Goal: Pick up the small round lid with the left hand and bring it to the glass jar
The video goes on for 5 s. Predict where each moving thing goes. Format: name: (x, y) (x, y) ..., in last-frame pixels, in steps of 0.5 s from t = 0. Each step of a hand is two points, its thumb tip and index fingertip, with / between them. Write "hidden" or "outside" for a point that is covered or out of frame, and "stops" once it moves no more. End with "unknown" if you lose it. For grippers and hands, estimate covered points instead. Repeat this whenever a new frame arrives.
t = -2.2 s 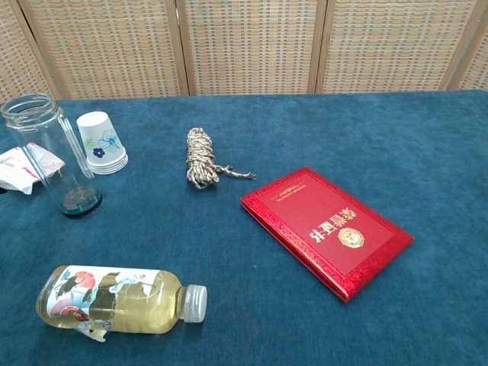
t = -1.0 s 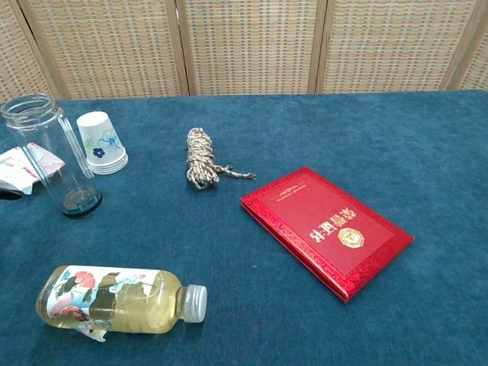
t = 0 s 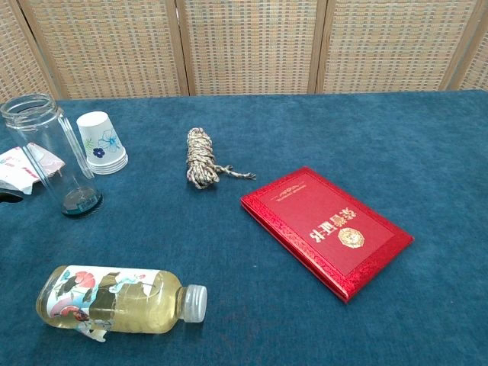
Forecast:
small round metal strainer lid: hidden hidden hidden hidden hidden (5, 82) (14, 80) (24, 95) (27, 104) (29, 107) (30, 111)
left black robot hand: outside outside outside outside outside outside (5, 65)/(5, 60) (18, 81)/(18, 76) (21, 92)/(21, 88) (17, 95)/(17, 91) (14, 90)/(41, 63)

